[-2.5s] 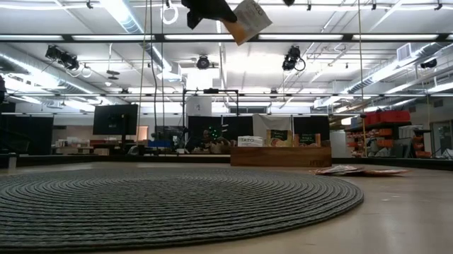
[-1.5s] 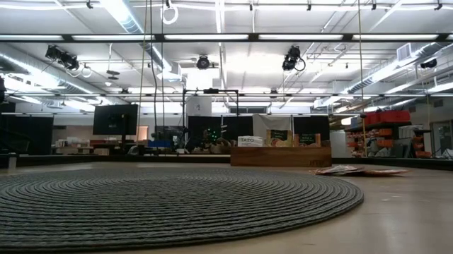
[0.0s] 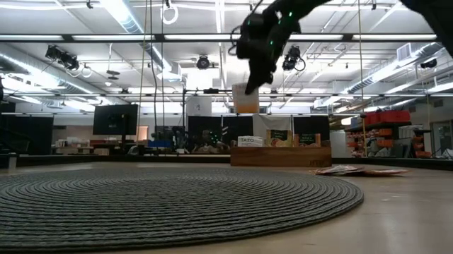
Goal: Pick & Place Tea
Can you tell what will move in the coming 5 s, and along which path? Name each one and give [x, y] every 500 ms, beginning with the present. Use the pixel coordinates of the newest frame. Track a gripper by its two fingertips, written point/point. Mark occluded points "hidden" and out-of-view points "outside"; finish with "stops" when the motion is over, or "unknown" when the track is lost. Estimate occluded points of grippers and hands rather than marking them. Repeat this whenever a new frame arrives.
white and orange tea packet: [246, 98] [250, 119] [249, 133] [251, 144] [250, 148] stops
red-orange tea packet: [338, 171] [338, 171] [338, 171] [338, 171] [338, 171] [338, 171] [338, 171] [338, 171] [338, 171] [334, 170] [296, 133]
red-orange tea packet: [379, 172] [379, 172] [379, 172] [379, 172] [379, 172] [379, 172] [379, 172] [379, 172] [379, 172] [374, 171] [369, 171]
robot's right gripper: [248, 91]/[248, 91] [253, 113]/[253, 113] [249, 127]/[249, 127] [253, 139]/[253, 139] [253, 136]/[255, 139] [259, 101]/[260, 105] [308, 128]/[309, 131] [332, 149]/[329, 152] [341, 168]/[336, 168] [340, 175]/[338, 175] [310, 145]/[310, 145]

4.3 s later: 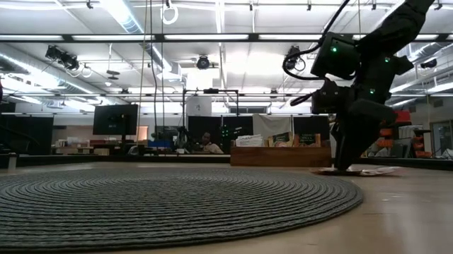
red-orange tea packet: [338, 172] [327, 168] [251, 82] hidden hidden hidden hidden hidden [212, 9] [198, 26] [191, 30]
robot's left gripper: outside outside outside outside outside outside outside outside [203, 6]/[203, 6] [188, 24]/[188, 24] [179, 29]/[179, 29]
robot's right gripper: [341, 175]/[337, 174] [334, 167]/[334, 167] [260, 90]/[260, 90] [231, 7]/[231, 7] outside outside outside outside outside outside [190, 7]/[192, 19]

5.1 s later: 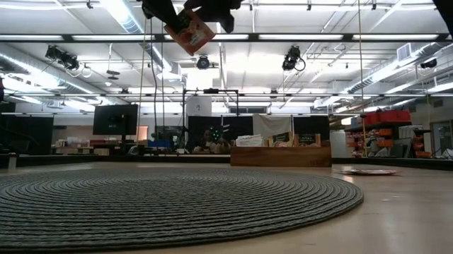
red-orange tea packet: [190, 31] [189, 32] [190, 32] [219, 28] hidden hidden hidden hidden hidden [195, 0] [195, 0]
robot's left gripper: [179, 29]/[179, 29] [178, 29]/[178, 29] [183, 28]/[183, 27] [173, 9]/[178, 2] outside outside outside outside outside outside outside
robot's right gripper: [187, 9]/[190, 21] [187, 11]/[189, 21] [189, 18]/[189, 18] [216, 15]/[216, 15] outside outside outside outside outside outside outside

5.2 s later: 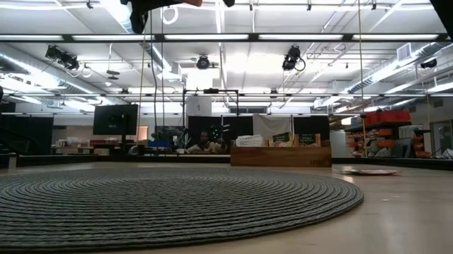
red-orange tea packet: [194, 0] [241, 42] [288, 84] [309, 112] [311, 130] [310, 142] [310, 148] stops
red-orange tea packet: [369, 171] [369, 171] [369, 171] [369, 171] [369, 171] [369, 171] [369, 171] [369, 171] [370, 171] [368, 169] [329, 145]
robot's left gripper: outside [181, 7]/outside [180, 6]/outside [182, 3]/outside outside outside outside [180, 10]/[181, 1] [180, 9]/[181, 1] [180, 6]/outside [181, 4]/outside
robot's right gripper: outside [229, 25]/[229, 25] [287, 74]/[287, 74] [313, 109]/[313, 109] [310, 127]/[310, 127] [309, 139]/[310, 139] [301, 128]/[304, 126] [338, 114]/[347, 115] [369, 147]/[383, 148] [372, 176]/[391, 179] [348, 167]/[349, 167]

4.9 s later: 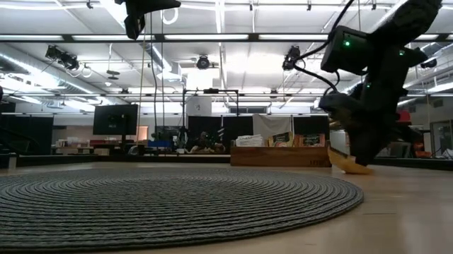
red-orange tea packet: [348, 163] [253, 74] [241, 25] [239, 9] [239, 4] [239, 4] [239, 6] [240, 8] [239, 10] [234, 16] [229, 23]
robot's left gripper: [181, 5]/outside outside outside outside outside [223, 3]/outside outside outside outside outside [218, 13]/[218, 13]
robot's right gripper: [357, 173]/[359, 173] [262, 88]/[262, 88] [244, 34]/[244, 34] [241, 15]/[241, 15] [241, 10]/[241, 10] [241, 10]/[241, 10] [240, 12]/[240, 12] [240, 15]/[240, 15] outside/[240, 7] outside outside

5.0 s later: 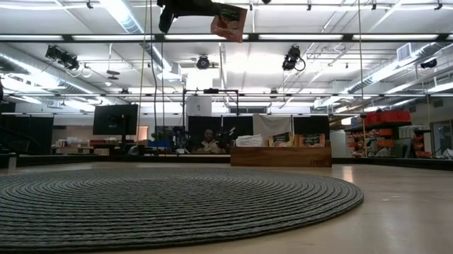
red-orange tea packet: [229, 23] [228, 27] [228, 27] [229, 24] [231, 22] [231, 24] [241, 42] [279, 59] [313, 98] [310, 122] [309, 135]
robot's left gripper: [218, 13]/[218, 13] [218, 13]/[218, 13] [218, 10]/[218, 10] [219, 9]/[219, 9] [219, 8]/[219, 8] [219, 9]/[219, 8] [218, 13]/[218, 13] [214, 19]/[216, 13] [213, 27]/[218, 15] stops
robot's right gripper: outside [233, 6]/[231, 14] [235, 10]/[233, 17] [240, 11]/[237, 23] [240, 14]/[237, 23] [237, 21]/[237, 22] [241, 34]/[241, 34] [281, 53]/[281, 53] [317, 93]/[317, 93] [316, 118]/[316, 118] [313, 133]/[313, 133]

